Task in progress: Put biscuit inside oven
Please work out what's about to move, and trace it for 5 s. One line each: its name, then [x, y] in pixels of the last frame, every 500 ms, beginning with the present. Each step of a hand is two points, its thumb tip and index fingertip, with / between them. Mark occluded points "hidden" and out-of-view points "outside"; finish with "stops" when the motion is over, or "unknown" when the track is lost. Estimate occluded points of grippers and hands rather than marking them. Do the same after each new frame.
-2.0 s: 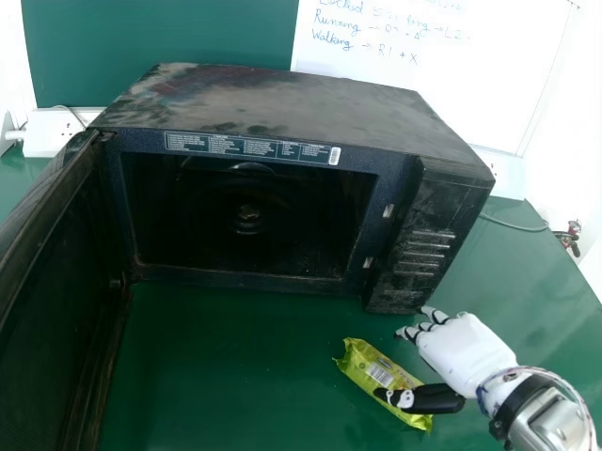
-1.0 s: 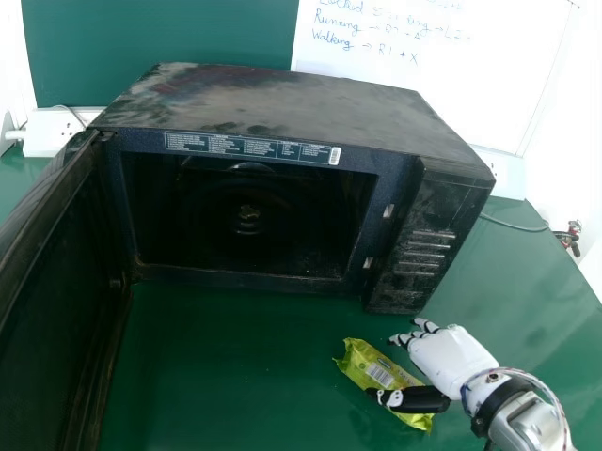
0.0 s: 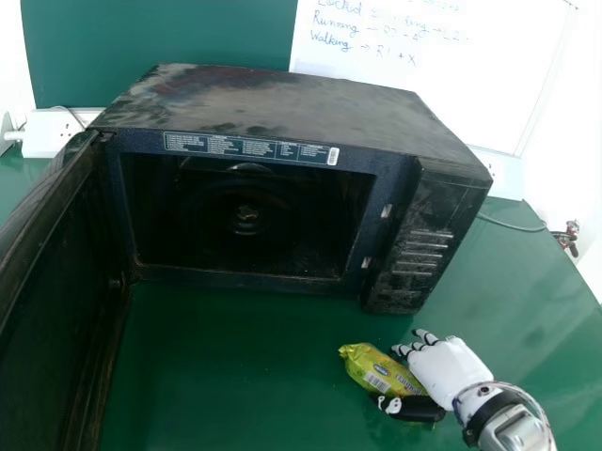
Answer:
green biscuit packet: [388, 381] [389, 377] [386, 376] [382, 376] [378, 376] [365, 365] [352, 354] [340, 343] [308, 313] [280, 287] [269, 272]
right robot hand: [369, 396]/[389, 354] [371, 393]/[390, 353] [366, 388]/[389, 353] [361, 383]/[387, 353] [357, 378]/[386, 353] [344, 368]/[372, 341] [331, 358]/[358, 329] [318, 348]/[344, 317] [286, 316]/[313, 285] [256, 289]/[286, 258] [244, 274]/[274, 244]

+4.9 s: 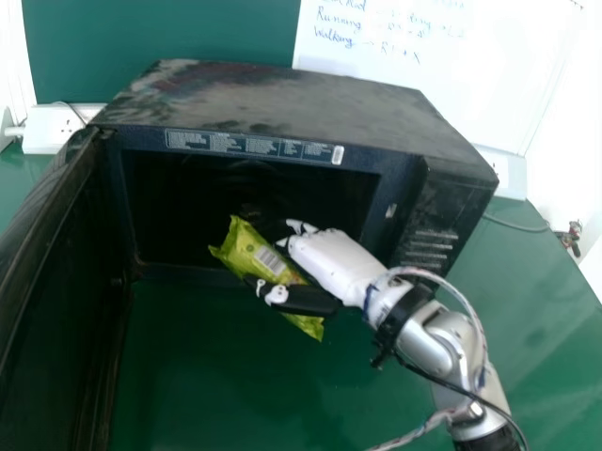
green biscuit packet: [269, 276] [271, 256] [270, 238] [269, 221] [268, 213] [266, 208] [266, 209] [268, 208] [261, 215] [245, 237] [246, 237]
right robot hand: [244, 278]/[274, 247] [245, 256]/[276, 229] [241, 241]/[274, 214] [236, 226]/[273, 198] [234, 216]/[270, 191] [232, 207]/[267, 185] [232, 207]/[267, 186] [234, 206]/[269, 186] [232, 210]/[268, 186] [233, 205]/[264, 180] [237, 201]/[266, 174]

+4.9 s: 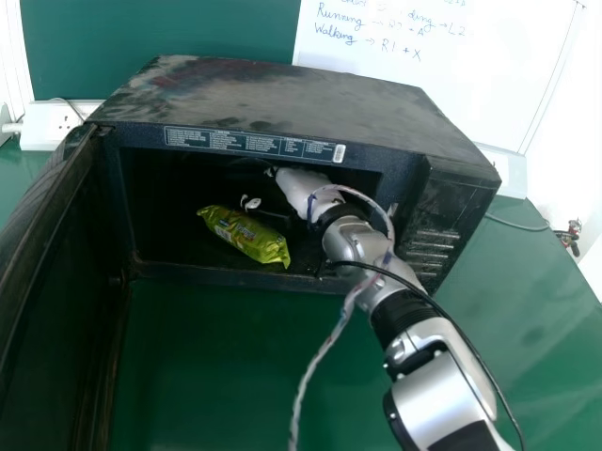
black microwave oven door: [57, 318] [60, 317] [62, 316] [60, 317] [59, 318] [58, 318] [58, 318] [58, 318] [58, 318] [69, 323] [85, 329]
right robot hand: [234, 199]/[264, 172] [248, 209]/[272, 180] [262, 218]/[279, 189] [298, 236]/[308, 210] [341, 253]/[334, 231] [418, 281]/[377, 233] [502, 279]/[437, 222] [576, 252]/[497, 211] [589, 246]/[513, 210] [580, 244]/[515, 216] [579, 244]/[516, 216]

